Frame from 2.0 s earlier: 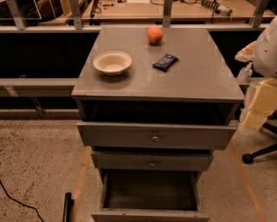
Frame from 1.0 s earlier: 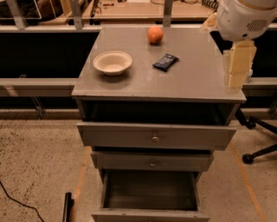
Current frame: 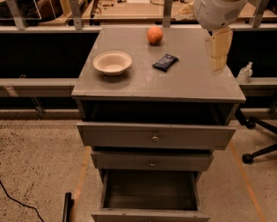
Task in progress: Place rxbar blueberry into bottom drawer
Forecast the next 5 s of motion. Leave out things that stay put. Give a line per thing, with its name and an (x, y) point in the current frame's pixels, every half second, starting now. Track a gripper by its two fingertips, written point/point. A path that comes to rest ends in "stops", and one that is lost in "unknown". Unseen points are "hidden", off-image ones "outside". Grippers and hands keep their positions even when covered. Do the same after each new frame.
robot gripper with tan fingers: (175, 18)/(216, 73) (170, 20)/(215, 71) (164, 24)/(215, 67) (161, 30)/(211, 66) (158, 36)/(207, 65) (153, 44)/(200, 66) (151, 49)/(195, 68) (151, 53)/(192, 69) (154, 59)/(186, 71) (159, 65)/(180, 71) (161, 65)/(178, 70)

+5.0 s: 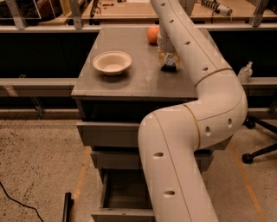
dark blue snack bar: (170, 62) (173, 63) (174, 60) (173, 54) (172, 55) (175, 54) (178, 52) (176, 73) (176, 118) (177, 150) (176, 155)
robot gripper with tan fingers: (161, 65)/(178, 70) (165, 65)/(181, 70) (165, 57)/(182, 65) (166, 47)/(180, 62) (164, 46)/(178, 62) (169, 41)/(177, 61) (174, 35)/(177, 60) (177, 57)/(173, 81) (177, 103)/(173, 125) (178, 136)/(175, 156) (177, 143)/(174, 162)

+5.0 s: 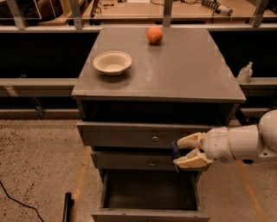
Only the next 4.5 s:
dark blue snack bar: (176, 155) (172, 163) (169, 170) (165, 177) (162, 183) (159, 189) (158, 194) (160, 193) (162, 191) (163, 190)
robot gripper with tan fingers: (177, 143)/(174, 162) (173, 151)/(170, 168) (170, 159)/(167, 175) (166, 167)/(163, 181) (163, 173)/(160, 187) (160, 179)/(157, 192) (159, 184)/(156, 197) (158, 182)/(154, 196) (161, 181)/(157, 194) (167, 181)/(163, 192)

